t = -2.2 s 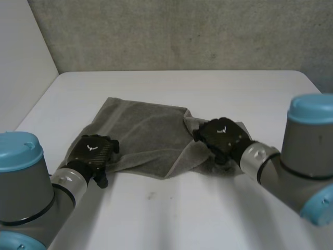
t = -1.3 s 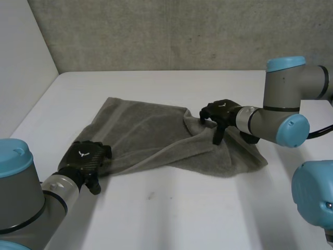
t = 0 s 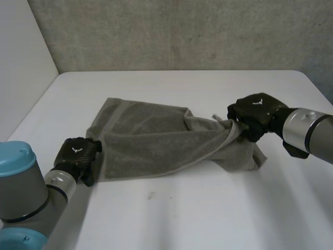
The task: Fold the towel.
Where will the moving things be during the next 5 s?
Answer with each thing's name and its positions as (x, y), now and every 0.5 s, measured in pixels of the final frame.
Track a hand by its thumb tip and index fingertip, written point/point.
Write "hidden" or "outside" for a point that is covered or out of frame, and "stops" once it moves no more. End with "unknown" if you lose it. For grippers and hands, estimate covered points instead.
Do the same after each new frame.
grey towel: (162, 140) (165, 139) (167, 137) (175, 135) (184, 132) (185, 130) (181, 128) (180, 137) stops
left robot hand: (89, 184)/(99, 151) (90, 172)/(98, 148) (90, 161)/(97, 146) (90, 126)/(96, 113) (90, 86)/(95, 72) (89, 95)/(95, 82) (88, 136)/(94, 124) (82, 141)/(89, 129) (80, 143)/(87, 130) stops
right robot hand: (249, 137)/(232, 120) (249, 139)/(232, 122) (249, 141)/(233, 125) (253, 114)/(239, 99) (259, 81)/(247, 66) (257, 104)/(244, 89) (249, 165)/(236, 151) (261, 160)/(232, 125) (240, 158)/(210, 141) (236, 161)/(211, 148) (249, 155)/(226, 143)

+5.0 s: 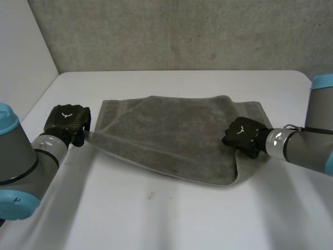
grey towel: (181, 137) (185, 145) (188, 152) (185, 153) (182, 146) (182, 146) (189, 147) (213, 150) (201, 152) (193, 154) (183, 154)
left robot hand: (80, 143)/(87, 131) (68, 156)/(77, 143) (57, 169)/(66, 156) (88, 147)/(96, 130) (101, 132)/(111, 98) (94, 137)/(106, 95) (93, 167)/(105, 118) stops
right robot hand: (249, 155)/(226, 143) (290, 151)/(274, 140) (331, 146)/(323, 136) (296, 138)/(285, 122) (281, 129)/(267, 97) (285, 131)/(269, 92) (298, 171)/(284, 141) (308, 152)/(306, 137) (212, 162)/(200, 140) (190, 171)/(174, 148) (201, 180)/(188, 164)

